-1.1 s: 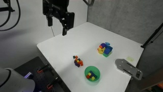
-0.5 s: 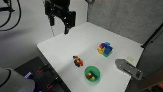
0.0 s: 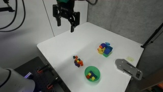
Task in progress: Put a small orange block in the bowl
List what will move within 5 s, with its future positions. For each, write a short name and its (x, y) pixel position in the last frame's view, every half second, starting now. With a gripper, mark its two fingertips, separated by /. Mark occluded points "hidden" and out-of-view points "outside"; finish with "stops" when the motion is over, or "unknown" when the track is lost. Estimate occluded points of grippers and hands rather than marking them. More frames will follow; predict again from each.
gripper: (71, 32)/(60, 27) (77, 35)/(67, 31) (78, 41)/(71, 37) (78, 43)/(71, 39) (78, 46)/(72, 43) (79, 50)/(73, 47) (79, 54)/(74, 49) (79, 56)/(75, 52) (79, 58)/(75, 54) (78, 58)/(75, 55) (77, 57)/(76, 56)

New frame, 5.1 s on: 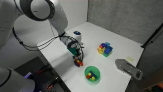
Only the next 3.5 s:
small orange block: (77, 56) (81, 55) (88, 63) (93, 73) stops
gripper: (77, 57)/(76, 55) (82, 55)/(81, 54) (91, 64)/(90, 62) (95, 74)/(93, 69) (90, 66)/(85, 58) (84, 54)/(78, 48) (80, 43)/(72, 38) unknown

